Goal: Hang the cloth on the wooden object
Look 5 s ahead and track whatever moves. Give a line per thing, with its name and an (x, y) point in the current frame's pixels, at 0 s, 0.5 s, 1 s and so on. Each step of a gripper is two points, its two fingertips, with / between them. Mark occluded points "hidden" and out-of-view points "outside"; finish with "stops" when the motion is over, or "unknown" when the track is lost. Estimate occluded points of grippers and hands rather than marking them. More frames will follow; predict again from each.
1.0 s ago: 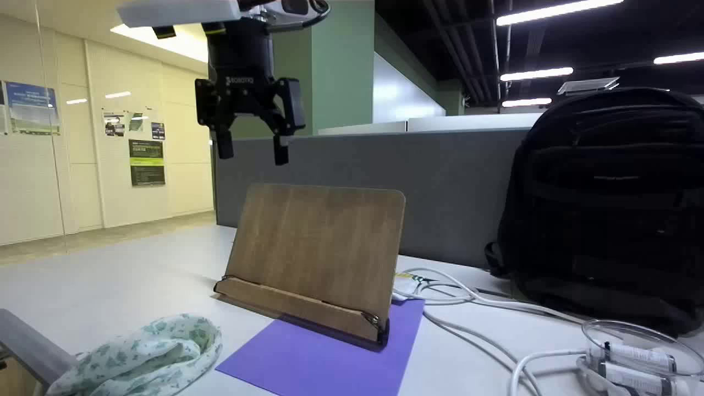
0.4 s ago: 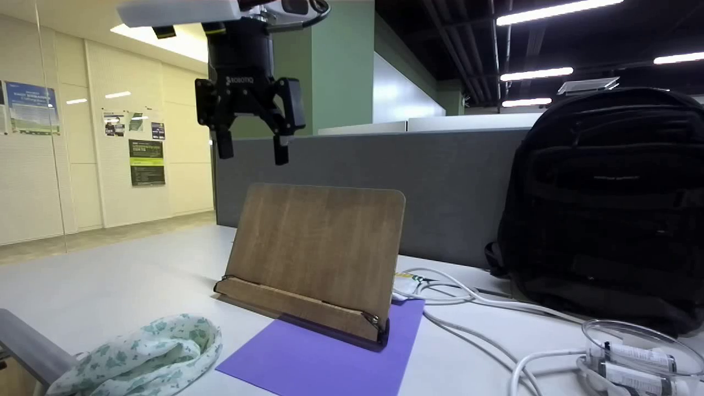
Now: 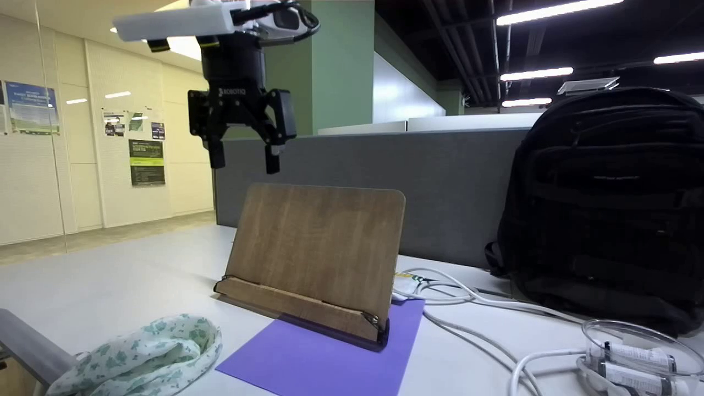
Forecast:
white cloth with green floral print: (145, 359) (145, 359) (145, 359) (145, 359) (145, 359) (145, 359) (145, 360) (146, 356) (147, 353) (176, 310) (217, 242)
gripper: (273, 170)/(222, 167) (227, 215)/(178, 214) (203, 246)/(151, 245) (195, 264)/(142, 263) (186, 290)/(132, 291) (183, 318)/(130, 322) (159, 350)/(109, 346) (140, 356)/(117, 351) (142, 333)/(141, 333) (182, 244)/(182, 244) (202, 174)/(202, 174)

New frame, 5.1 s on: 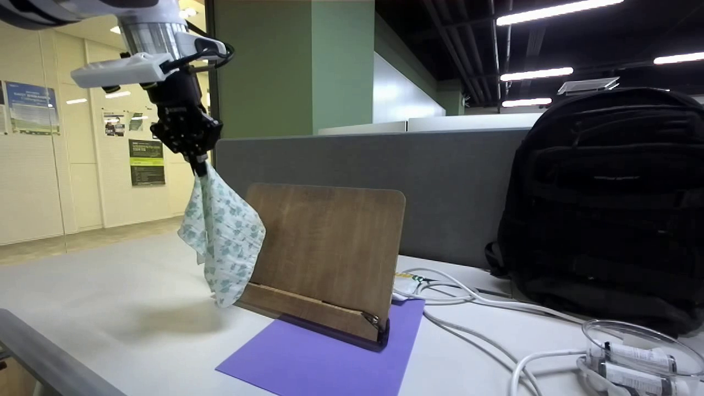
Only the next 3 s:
white cloth with green floral print: (222, 233) (256, 208) (274, 197) (288, 191) (301, 185) (305, 201) (307, 211)
gripper: (202, 174)/(202, 174) (241, 155)/(241, 155) (298, 124)/(298, 124) (300, 127)/(299, 127) (302, 138)/(302, 138) (309, 143)/(305, 144) (311, 141)/(296, 142)

